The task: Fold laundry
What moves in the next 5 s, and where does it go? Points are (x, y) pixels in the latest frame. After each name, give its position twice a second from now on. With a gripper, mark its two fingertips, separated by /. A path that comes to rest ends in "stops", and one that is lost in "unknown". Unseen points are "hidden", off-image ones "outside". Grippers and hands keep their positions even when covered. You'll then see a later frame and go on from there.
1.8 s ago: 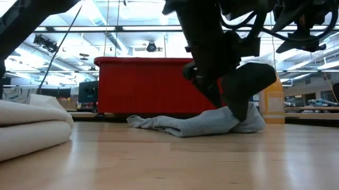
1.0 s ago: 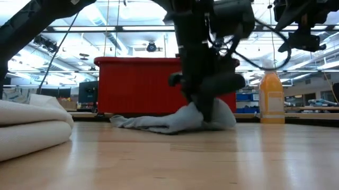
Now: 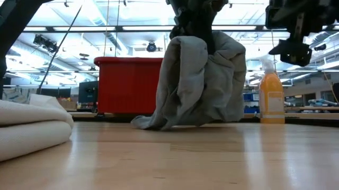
grey cloth: (198, 83) (198, 73) (198, 64) (197, 55) (202, 51) (206, 50) (208, 30) (192, 24) hidden hidden hidden
robot's left gripper: (209, 58)/(211, 57) (203, 45)/(204, 45) (202, 38)/(203, 39) (198, 28)/(198, 29) (217, 21)/(217, 22) (218, 19)/(228, 9) outside outside outside outside outside
robot's right gripper: (273, 27)/(271, 54) (254, 45)/(262, 72) (237, 19)/(239, 42) (219, 28)/(221, 47) (203, 44)/(202, 59) (201, 41)/(200, 43) (205, 17)/(205, 20) (190, 5)/(190, 7) (178, 32)/(178, 34) (180, 72)/(181, 74) (186, 63)/(192, 73)

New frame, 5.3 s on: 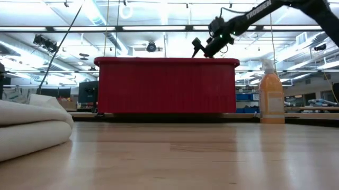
robot's left gripper: outside outside (135, 10)/(135, 10) (107, 32)/(107, 32) (98, 53)/(98, 53) (84, 53)/(84, 53) (84, 61)/(84, 61) (91, 71)/(91, 71) stops
robot's right gripper: (191, 60)/(199, 69) (202, 40)/(211, 47) outside/(227, 8) (231, 13)/(240, 25) (239, 53)/(246, 69) (250, 62)/(256, 79) (254, 67)/(259, 84) (255, 63)/(258, 81) (257, 71)/(255, 77) stops

